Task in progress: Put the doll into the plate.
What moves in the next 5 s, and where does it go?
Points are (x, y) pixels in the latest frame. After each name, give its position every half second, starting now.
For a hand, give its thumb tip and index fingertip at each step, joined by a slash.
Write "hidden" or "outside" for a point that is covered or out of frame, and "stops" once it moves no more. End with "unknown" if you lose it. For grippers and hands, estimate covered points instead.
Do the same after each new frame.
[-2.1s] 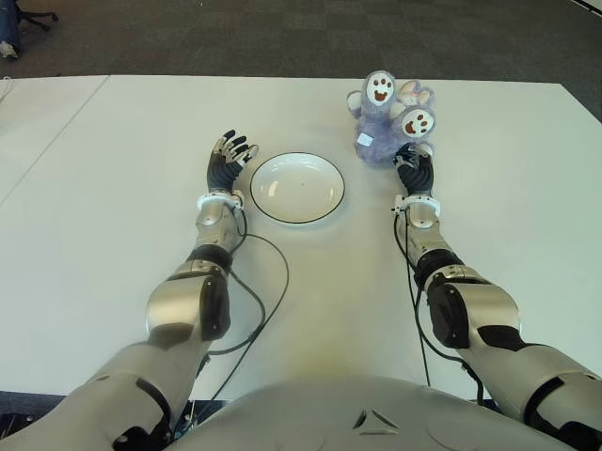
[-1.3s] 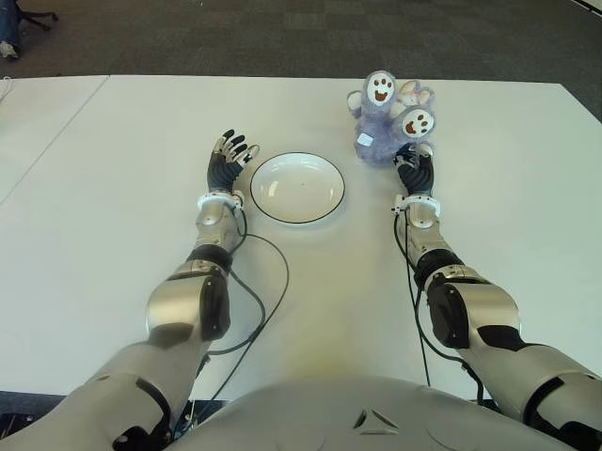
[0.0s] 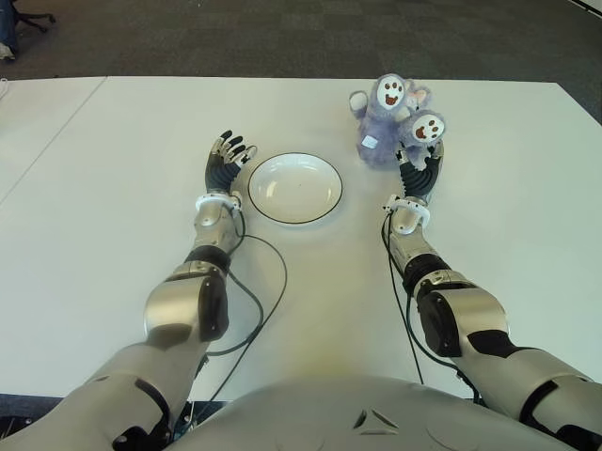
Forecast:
purple plush rabbit doll: (395, 122) (395, 122) (395, 122) (395, 122) (395, 122) (389, 120) (388, 119) (388, 118) (385, 116) (382, 113) (386, 117)
right robot hand: (400, 146)/(433, 139) (395, 135)/(435, 134) (393, 133)/(435, 134) (393, 135)/(434, 135) (401, 144)/(427, 137) (405, 147)/(418, 129) (409, 145)/(416, 126) (414, 140)/(417, 122) (395, 131)/(414, 109) (375, 129)/(408, 106) (370, 131)/(402, 107)

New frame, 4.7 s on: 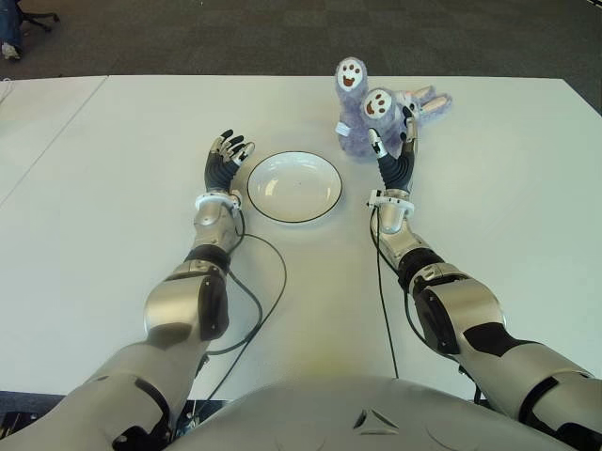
left robot hand: (252, 144)/(231, 131) (252, 144)/(229, 131) (252, 144)/(229, 131) (251, 143)/(229, 131) (249, 140)/(228, 130) (245, 138)/(228, 130) (243, 137)/(227, 130) stops
right robot hand: (372, 131)/(406, 107) (369, 132)/(400, 107) (367, 132)/(400, 105) (368, 132)/(402, 104) (362, 126)/(397, 101) (357, 124)/(393, 101) (354, 125)/(388, 105) (354, 127)/(385, 109) (360, 133)/(388, 110) (367, 128)/(399, 106) (370, 123)/(402, 105)

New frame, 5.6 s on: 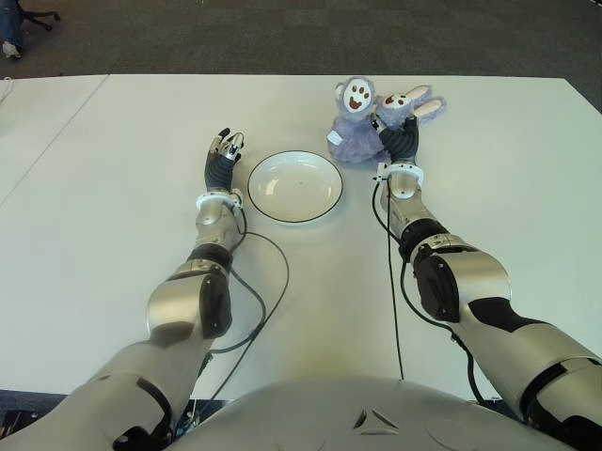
purple plush rabbit doll: (378, 122) (379, 122) (381, 112) (389, 97) (392, 93) (388, 85) (374, 77) (351, 75) (329, 76) (315, 74) (303, 78)
right robot hand: (373, 116)/(404, 104) (375, 115)/(406, 104) (386, 101)/(420, 91) (400, 69)/(437, 63) (402, 60)/(439, 52) (396, 54)/(433, 36) (377, 47)/(416, 22) (351, 53)/(388, 17) (331, 62)/(363, 11) (320, 65)/(348, 4) (309, 71)/(333, 4)

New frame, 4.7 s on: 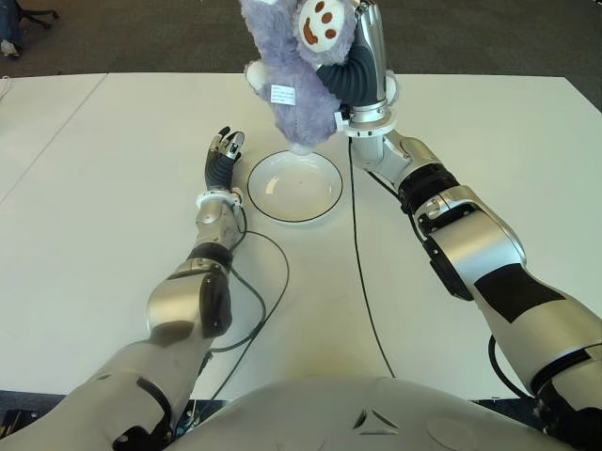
purple plush rabbit doll: (309, 73) (295, 84) (266, 105) (265, 151) (271, 172) (273, 177) (275, 172) (277, 169) (274, 171) stops
left robot hand: (240, 133)/(228, 128) (240, 133)/(228, 128) (240, 133)/(228, 128) (240, 133)/(228, 128) (242, 132)/(229, 127) (245, 132)/(229, 126) (245, 132)/(229, 126) (245, 132)/(229, 126) (249, 133)/(232, 127) stops
right robot hand: (316, 66)/(343, 2) (302, 78)/(320, 8) (277, 104)/(271, 26) (273, 146)/(255, 84) (275, 167)/(254, 113) (276, 174)/(254, 122) (277, 169)/(254, 118) (280, 166)/(258, 115) (263, 173)/(244, 104) (245, 179)/(231, 92) (241, 179)/(228, 82)

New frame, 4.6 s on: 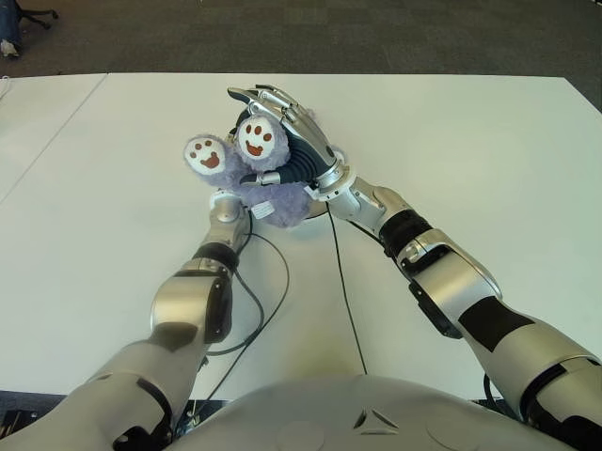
right robot hand: (242, 180)/(229, 90) (241, 179)/(228, 80) (250, 156)/(240, 61) (301, 47)/(305, 10) outside outside outside outside (401, 125)/(402, 110) (388, 138)/(392, 123) (379, 141)/(386, 125)

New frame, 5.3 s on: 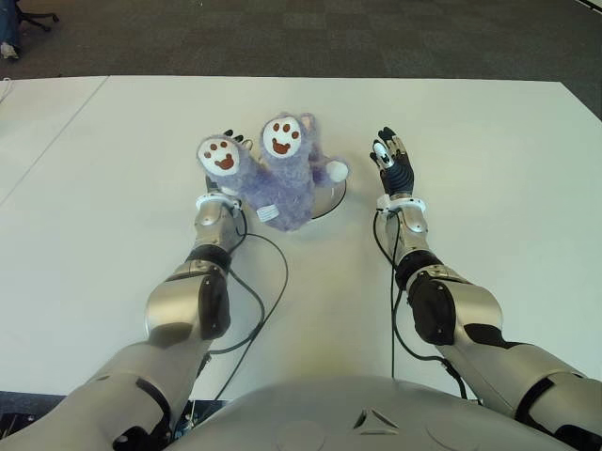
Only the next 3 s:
right robot hand: (375, 143)/(386, 128) (363, 150)/(386, 130) (360, 153)/(391, 133) (363, 152)/(397, 133) stops

